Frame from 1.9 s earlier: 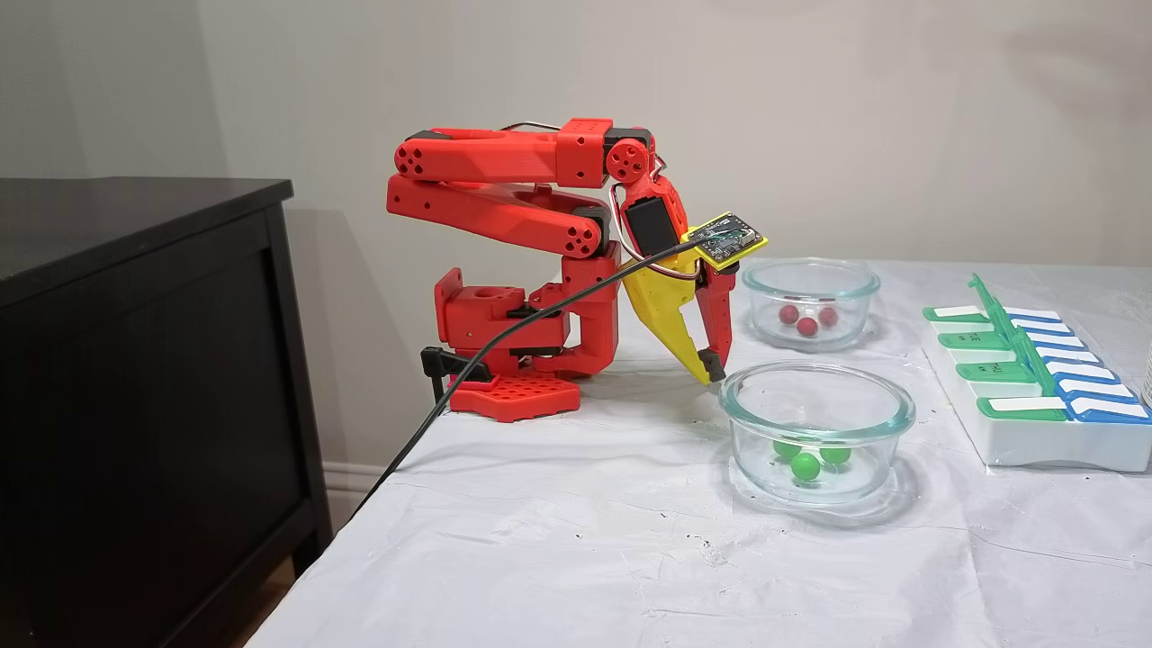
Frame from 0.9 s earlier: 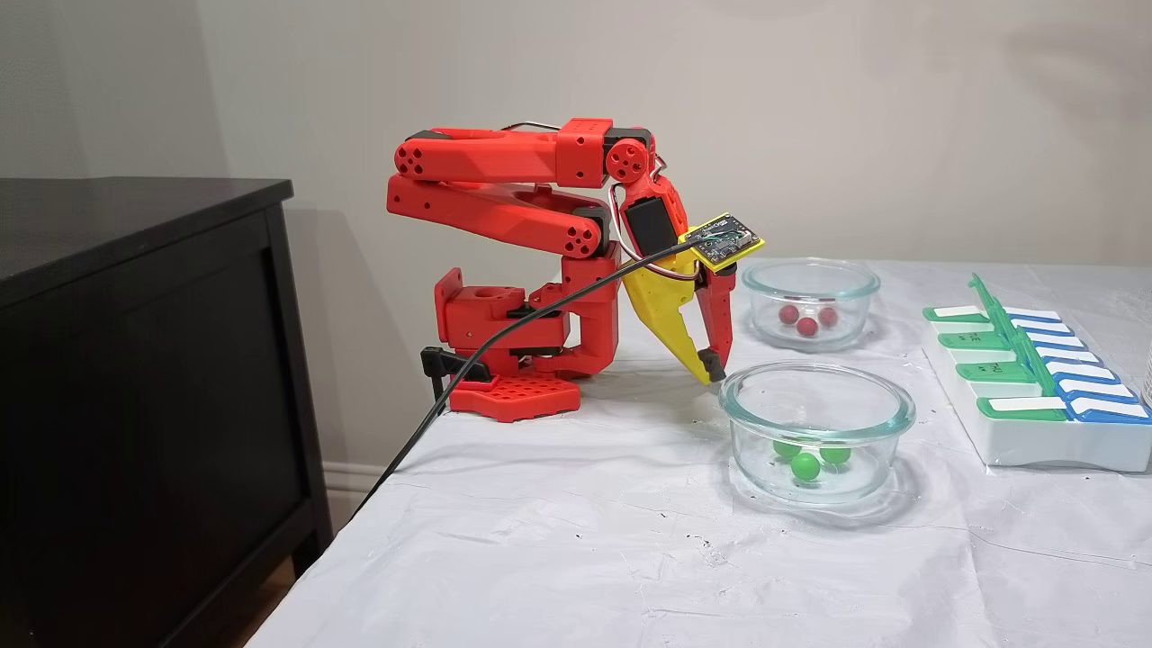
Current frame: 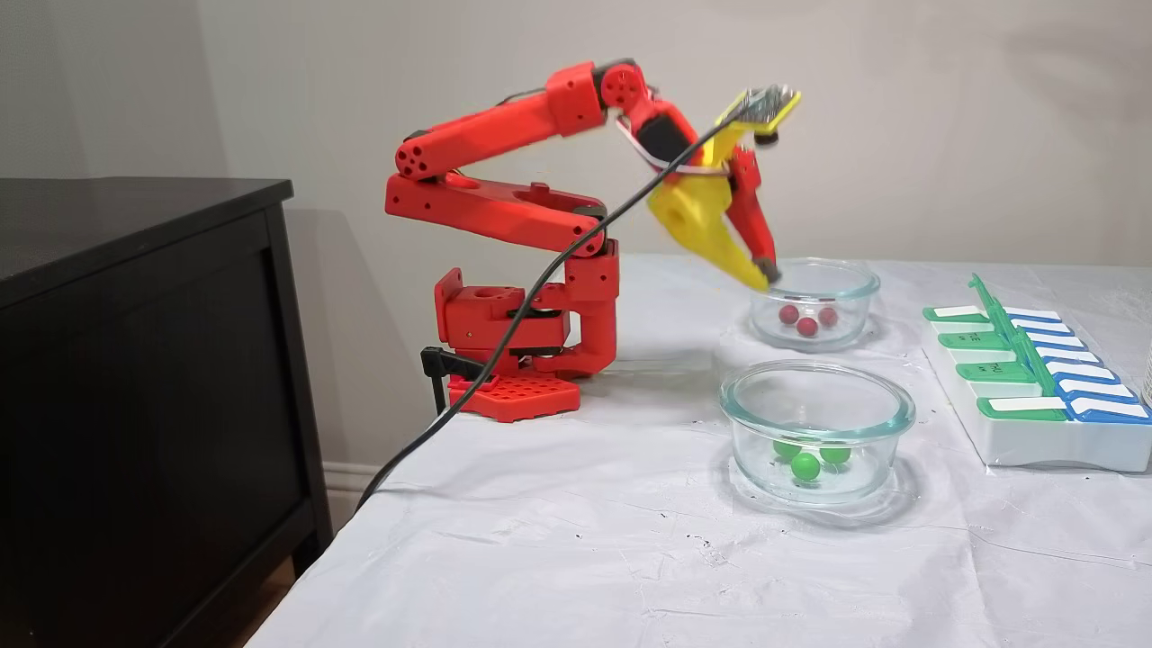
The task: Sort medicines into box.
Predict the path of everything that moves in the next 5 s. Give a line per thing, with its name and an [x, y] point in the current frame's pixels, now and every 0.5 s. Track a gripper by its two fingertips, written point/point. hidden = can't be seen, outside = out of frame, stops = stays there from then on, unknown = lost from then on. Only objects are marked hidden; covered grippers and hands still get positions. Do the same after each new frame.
yellow and red gripper: [765, 290]/[778, 279] [781, 153]/[792, 142] [772, 207]/[781, 202] [781, 234]/[791, 229] [787, 256]/[798, 250] [782, 259]/[793, 252] [786, 267]/[801, 256] [784, 282]/[800, 271] [779, 300]/[796, 288] [780, 312]/[797, 299] [783, 322]/[799, 310]

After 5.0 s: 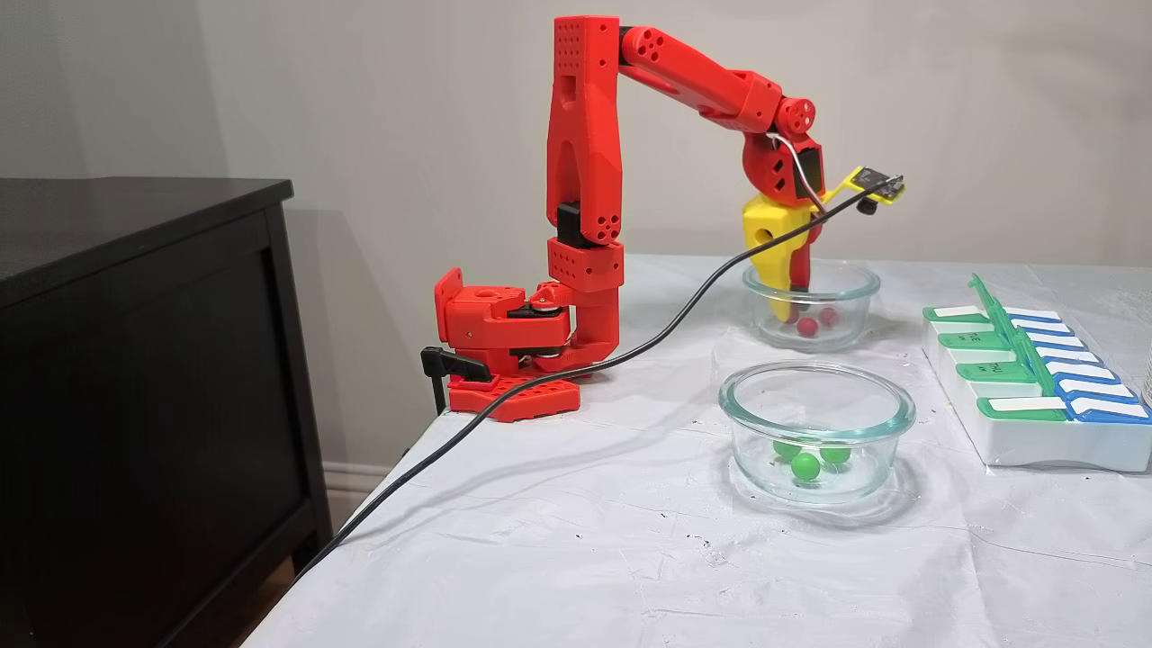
red ball: [788, 313] [788, 313] [788, 313] [788, 313] [787, 313] [785, 312] [817, 272] [862, 242] [895, 266] [927, 291] [942, 299]
yellow and red gripper: [783, 322]/[799, 310] [785, 328]/[801, 315] [783, 328]/[799, 315] [782, 328]/[798, 315] [781, 328]/[795, 318] [780, 326]/[793, 317] [812, 288]/[826, 278] [857, 260]/[874, 249] [888, 284]/[909, 273] [920, 309]/[944, 296] [934, 317]/[960, 304]

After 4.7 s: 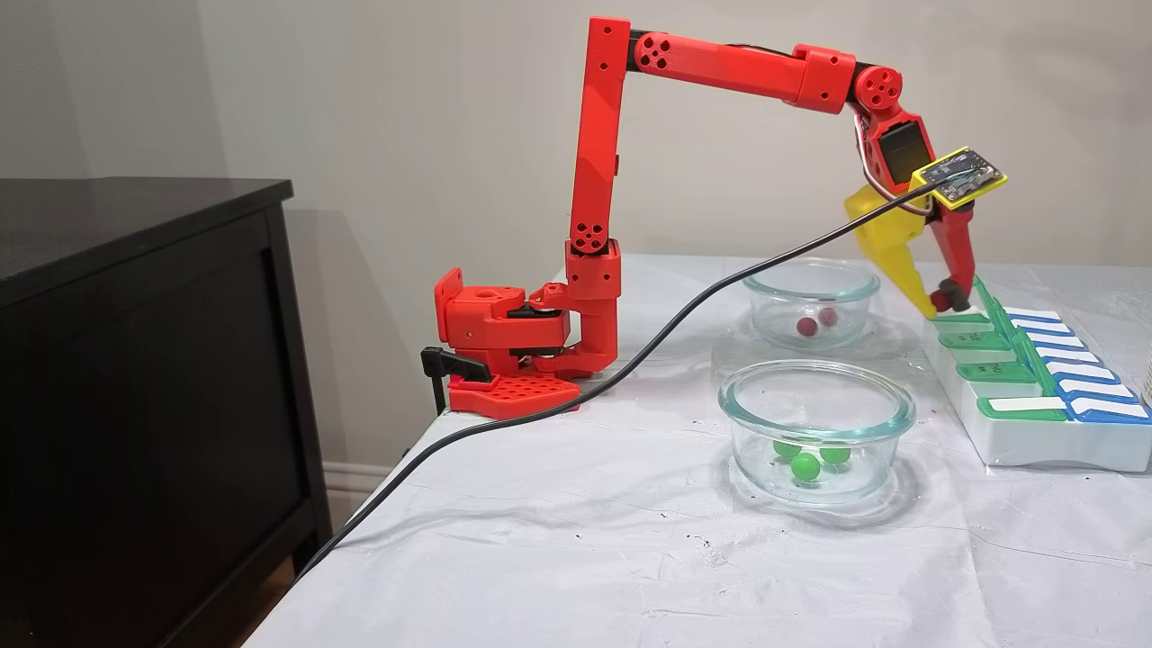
yellow and red gripper: [932, 319]/[958, 306] [936, 315]/[961, 303] [940, 315]/[965, 303] [945, 320]/[971, 308] [932, 319]/[959, 307] [908, 315]/[935, 302] [875, 298]/[899, 286] [835, 273]/[857, 262] [796, 248]/[814, 238] [809, 280]/[826, 269] [817, 294]/[832, 283]

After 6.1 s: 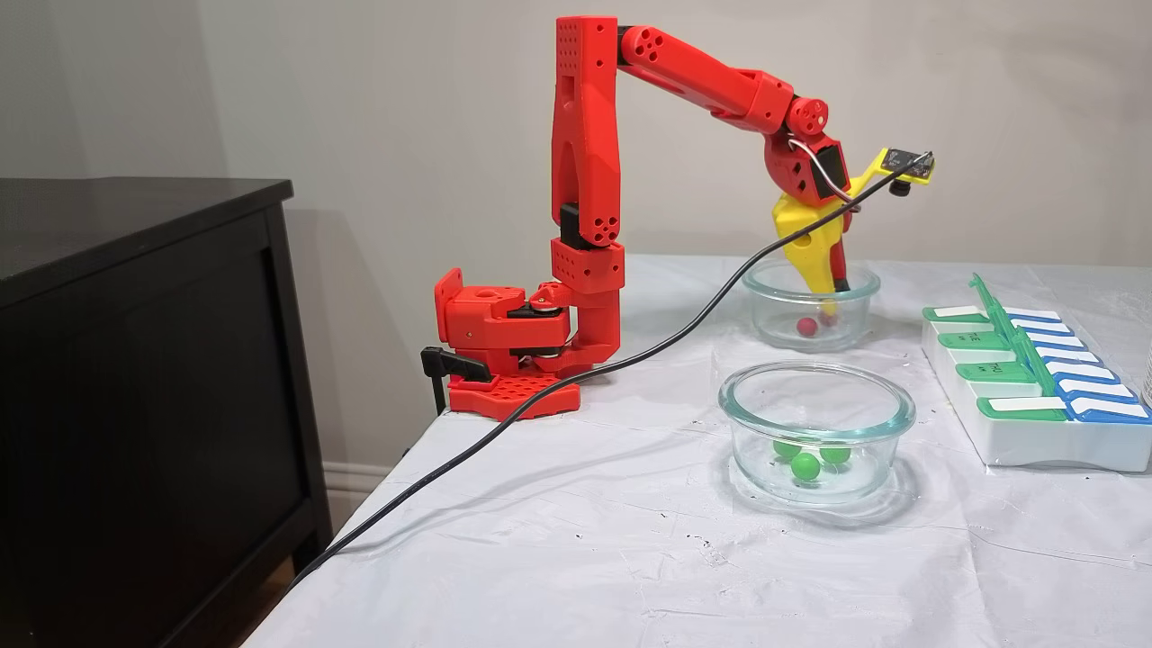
red ball: [828, 317] [828, 317] [829, 317] [853, 312] [891, 304] [930, 297] [949, 319] [964, 334] [983, 334] hidden hidden
yellow and red gripper: [830, 315]/[842, 302] [824, 324]/[838, 312] [828, 328]/[839, 319] [850, 324]/[864, 315] [884, 318]/[904, 305] [917, 312]/[944, 295] [935, 334]/[964, 319] [949, 349]/[977, 333] [968, 348]/[995, 332] [968, 347]/[998, 328] [911, 303]/[932, 289]

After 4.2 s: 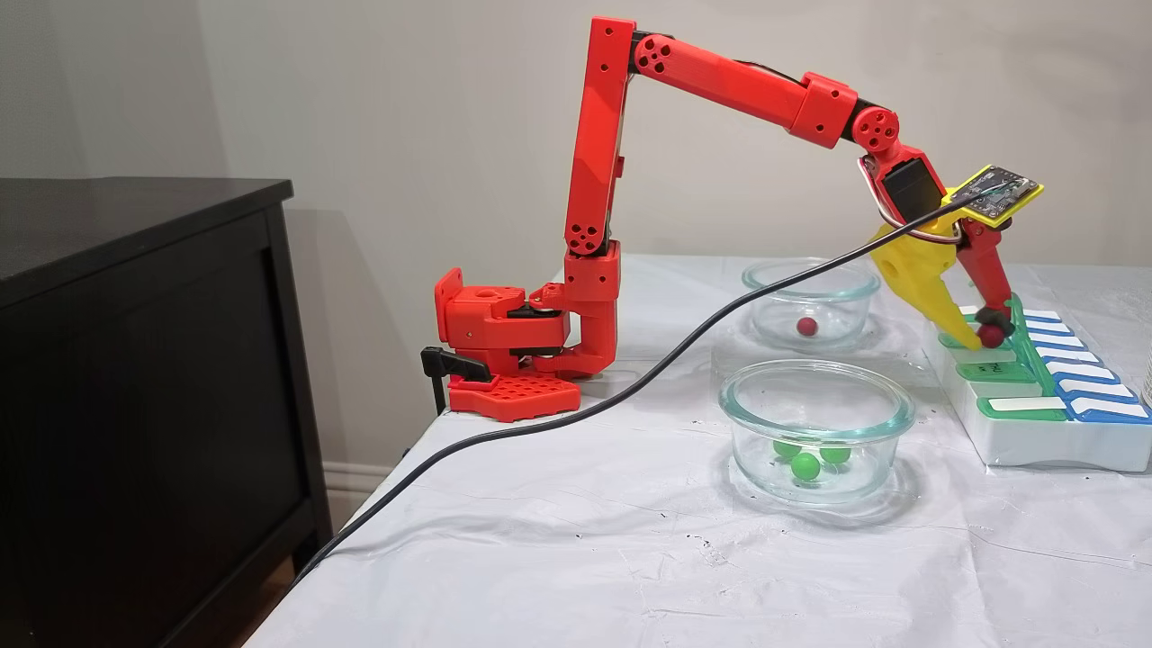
red ball: [806, 326] [806, 326] [806, 326] [806, 326] [806, 326] [806, 326] [806, 326] [806, 326] [807, 326] [809, 326] [830, 302]
yellow and red gripper: [976, 349]/[1003, 333] [963, 346]/[995, 324] [877, 275]/[889, 266] [815, 295]/[826, 288] [809, 295]/[824, 285] [804, 302]/[823, 291] [803, 311]/[824, 301] [804, 321]/[824, 310] [803, 330]/[822, 320] [804, 335]/[820, 327] [824, 316]/[841, 307]

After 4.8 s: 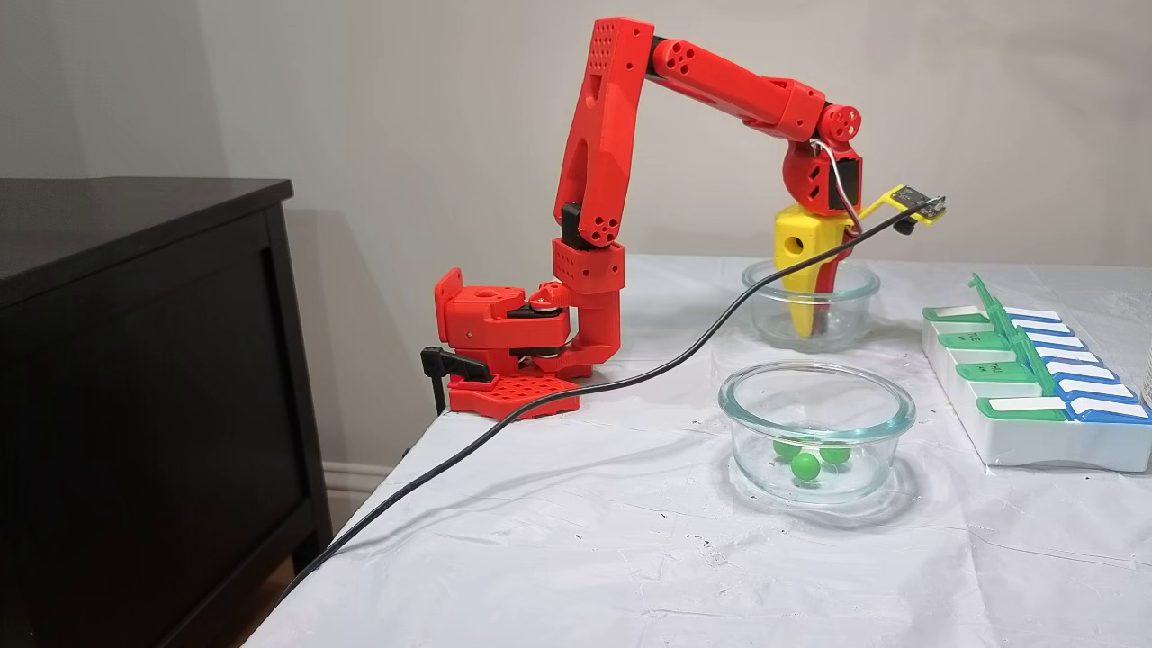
red ball: [810, 326] [860, 266] [908, 233] [943, 315] [981, 362] hidden hidden hidden hidden hidden hidden
yellow and red gripper: [805, 338]/[819, 331] [853, 282]/[873, 270] [898, 252]/[925, 237] [931, 333]/[962, 322] [965, 380]/[999, 370] [986, 396]/[1026, 386] [967, 385]/[1018, 370] [881, 351]/[904, 347] [827, 368]/[846, 363] [784, 399]/[809, 389] [760, 424]/[787, 411]

